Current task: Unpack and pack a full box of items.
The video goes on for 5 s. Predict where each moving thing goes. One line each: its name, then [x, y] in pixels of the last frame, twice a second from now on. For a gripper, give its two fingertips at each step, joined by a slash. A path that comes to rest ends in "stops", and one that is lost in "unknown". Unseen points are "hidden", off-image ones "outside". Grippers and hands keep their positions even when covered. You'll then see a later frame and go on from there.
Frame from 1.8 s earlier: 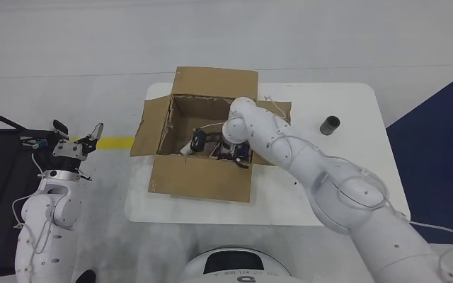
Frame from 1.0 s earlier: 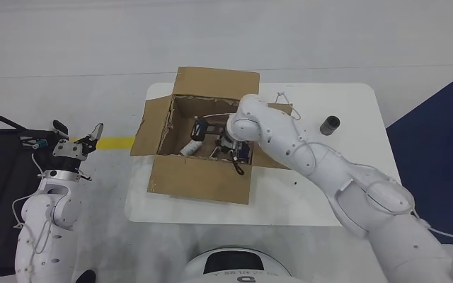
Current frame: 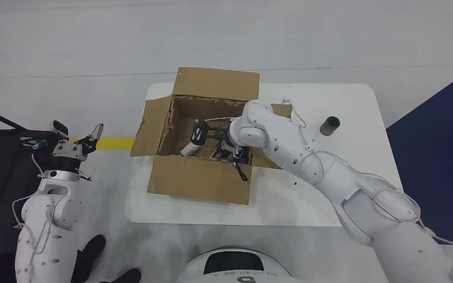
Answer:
open cardboard box: [209, 134] [209, 140] [213, 142] [222, 142] [226, 141] stops
small gray metal part: hidden [221, 168] [226, 168] [237, 168] [241, 168] hidden hidden hidden [244, 168] stops
blue spray can: [243, 147] [242, 154] [246, 157] [256, 156] [260, 156] stops
small white bottle: [190, 149] [191, 153] [194, 155] [202, 155] [207, 155] stops
pink and black pen: [219, 144] [218, 149] [222, 151] [231, 150] [234, 150] stops
robot's right gripper: [216, 159]/[221, 137] [211, 178]/[214, 141] [227, 172]/[242, 140] [236, 161]/[259, 133] [228, 168]/[246, 137] [229, 179]/[240, 146] [231, 180]/[244, 149] [239, 167]/[244, 155] [235, 146]/[236, 146] [222, 149]/[234, 128] [222, 149]/[234, 128]

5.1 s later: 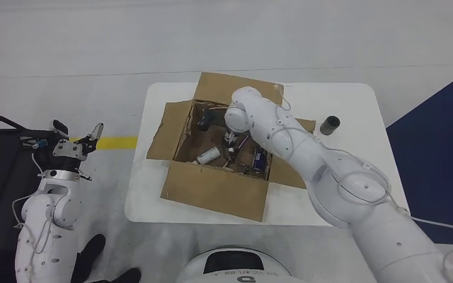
robot's right gripper: [223, 153]/[234, 130] [229, 163]/[239, 144] [242, 173]/[252, 157] [241, 178]/[251, 153] [237, 177]/[246, 151] [237, 167]/[242, 155] [237, 171]/[242, 155] [242, 173]/[248, 156] [238, 166]/[241, 157] [227, 152]/[232, 143] [230, 147]/[238, 138]

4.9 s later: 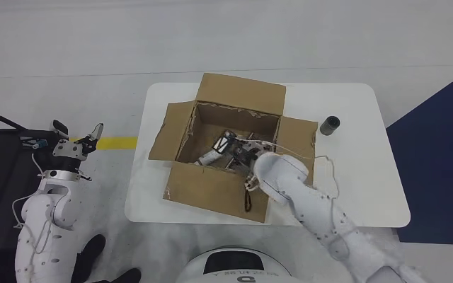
small gray metal part: hidden [253, 156] [263, 149] [321, 165] [343, 175] [339, 181] [335, 186] [335, 186] hidden hidden hidden
robot's right gripper: [230, 147]/[237, 138] [247, 155]/[255, 145] [257, 148]/[267, 139] [353, 164]/[366, 162] [331, 168]/[342, 168] [329, 174]/[359, 174] [333, 183]/[370, 177] [346, 168]/[382, 164] [280, 162]/[322, 144] [245, 169]/[279, 140] [245, 139]/[276, 133]

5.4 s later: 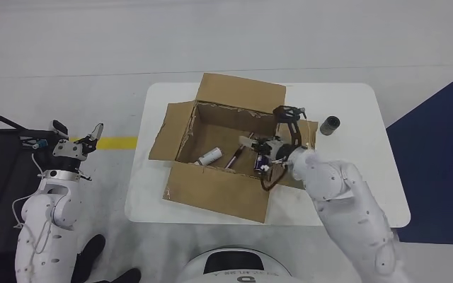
blue spray can: [262, 159] hidden hidden [247, 157] [244, 155] [241, 154] [290, 149] [353, 143] [366, 146] [365, 151] [359, 154]
robot's right gripper: [238, 138]/[270, 138] [224, 147]/[261, 148] [223, 156]/[260, 156] [223, 151]/[260, 150] [231, 149]/[259, 148] [237, 145]/[247, 145] [252, 111]/[263, 112] [379, 126]/[383, 132] [380, 135]/[382, 140] [372, 145]/[382, 151] [365, 146]/[377, 151]

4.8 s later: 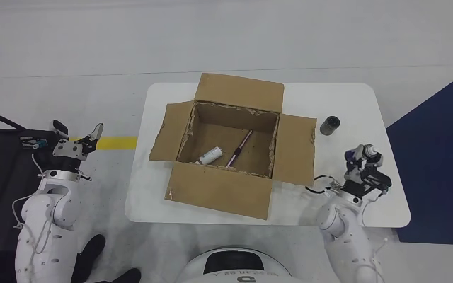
blue spray can: [360, 154] [356, 156] [350, 158] stops
robot's right gripper: [367, 146]/[378, 152] [358, 146]/[370, 150] [349, 150]/[360, 154] [349, 146]/[390, 161] [353, 139]/[374, 150] [340, 134]/[358, 143] [225, 156]/[250, 152] [218, 145]/[235, 147] [229, 145]/[244, 146] [236, 147]/[247, 148] [237, 147]/[239, 147]

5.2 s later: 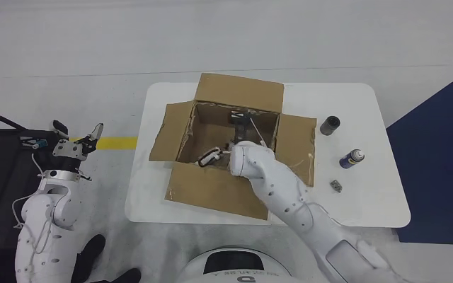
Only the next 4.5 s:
pink and black pen: hidden [239, 149] hidden hidden [234, 148] [234, 148] hidden hidden hidden [238, 136]
robot's right gripper: [234, 143]/[234, 143] [235, 149]/[242, 150] [234, 149]/[240, 150] [233, 145]/[235, 145] [232, 141]/[233, 141] [217, 140]/[252, 143] [222, 144]/[246, 147] [228, 148]/[236, 149] [230, 142]/[231, 142] [239, 137]/[240, 137]

